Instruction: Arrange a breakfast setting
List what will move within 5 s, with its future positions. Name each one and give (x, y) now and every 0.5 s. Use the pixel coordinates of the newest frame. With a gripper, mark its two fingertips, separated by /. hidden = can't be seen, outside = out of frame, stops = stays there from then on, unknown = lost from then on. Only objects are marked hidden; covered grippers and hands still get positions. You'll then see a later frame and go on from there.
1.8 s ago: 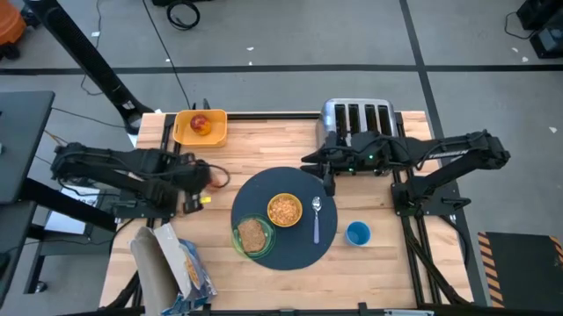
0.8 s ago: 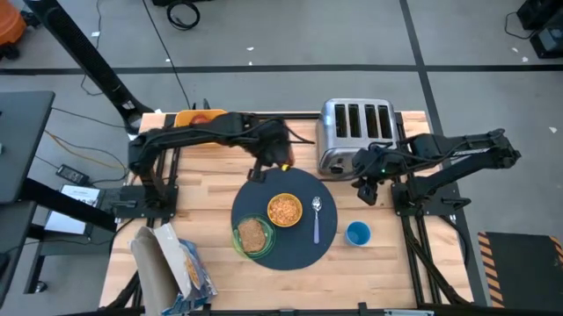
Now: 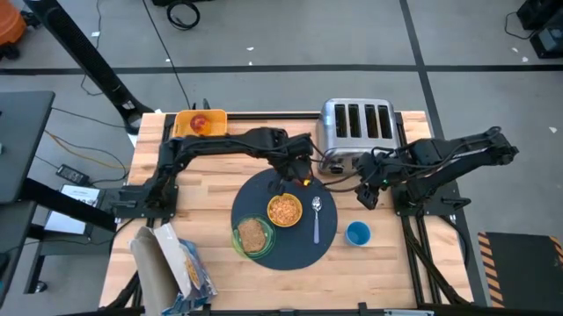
robot's right gripper: (355, 192)/(361, 182) (348, 195)/(354, 185) (345, 196)/(351, 186) stops

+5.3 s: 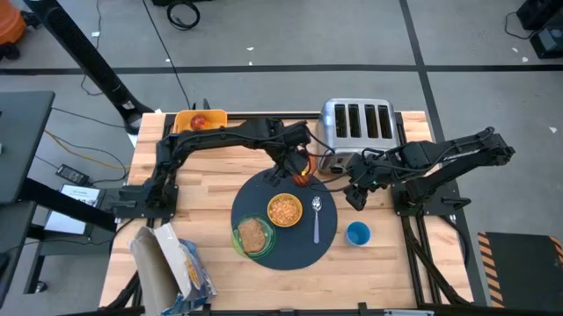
robot's left gripper: (297, 168)/(292, 176) (270, 152)/(268, 162) (240, 136)/(243, 144) (232, 120)/(238, 125) (217, 128)/(225, 131) (209, 144)/(219, 144) (196, 140)/(213, 138) (189, 132)/(208, 132) (189, 131)/(204, 127) (189, 131)/(203, 126) (189, 125)/(202, 119)
robot's right gripper: (344, 193)/(349, 183) (338, 185)/(344, 175) (327, 185)/(332, 175) (328, 180)/(333, 171) (329, 183)/(333, 174) (328, 182)/(332, 172) (332, 179)/(335, 162) (337, 182)/(338, 163) (336, 182)/(338, 164) (336, 197)/(336, 179) (328, 220)/(327, 202)

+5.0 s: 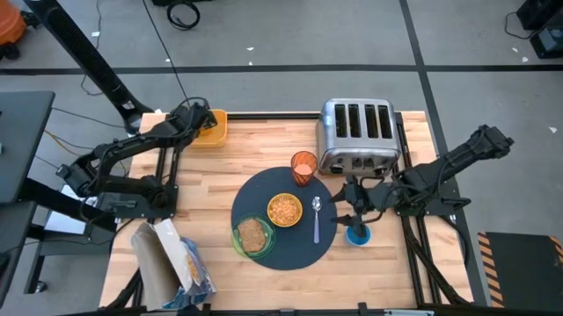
open blue cereal box: (173, 267) (173, 267) (173, 267) (170, 264) (167, 260) (165, 253) stops
robot's left gripper: (189, 125)/(202, 119) (204, 130)/(216, 124) (216, 120)/(225, 115) (201, 125)/(207, 119) (193, 122)/(201, 115) (194, 121)/(202, 115) (194, 118)/(198, 115) (196, 117)/(196, 116) (198, 118)/(199, 118) stops
robot's right gripper: (328, 220)/(327, 202) (329, 220)/(328, 202) (330, 222)/(329, 204) (335, 230)/(332, 212) stops

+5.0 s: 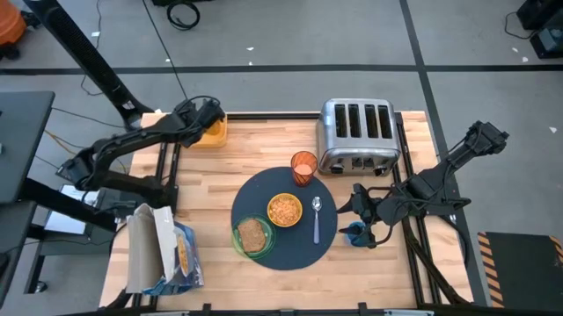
red apple: hidden hidden (252, 163) (264, 178) (266, 183) stops
robot's left gripper: (202, 116)/(202, 116) (220, 126)/(221, 126) (242, 149)/(243, 149) (261, 169)/(262, 169) (263, 176)/(264, 177) (263, 177)/(265, 177) (260, 177)/(265, 178) (254, 182)/(259, 185) (255, 178)/(259, 181) (265, 170)/(268, 176) (247, 173)/(248, 179)
robot's right gripper: (338, 231)/(336, 213) (338, 231)/(336, 213) (337, 231)/(335, 212) (336, 232)/(334, 214) (338, 235)/(335, 217) (338, 234)/(335, 217) (337, 235)/(334, 217) (343, 228)/(337, 210) (331, 199)/(330, 192) (316, 182)/(315, 175) (324, 165)/(322, 158)

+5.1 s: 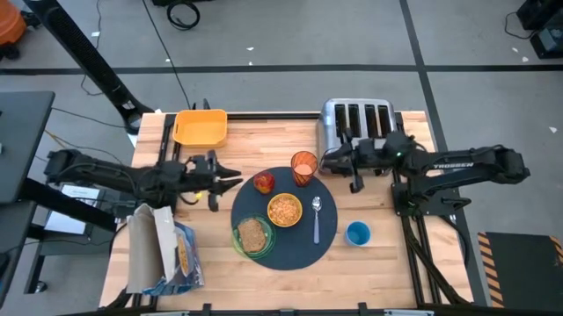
robot's left gripper: (244, 173)/(244, 179) (226, 177)/(226, 184) (224, 181)/(224, 187) (224, 182)/(224, 189) (225, 183)/(224, 189) (225, 185)/(225, 191) (226, 187)/(226, 193) (219, 191)/(218, 198) stops
robot's right gripper: (322, 164)/(321, 158) (327, 160)/(326, 155) (336, 164)/(336, 159) (345, 172)/(345, 166) (354, 173)/(354, 168) (352, 178)/(351, 173) (349, 182)/(349, 177) stops

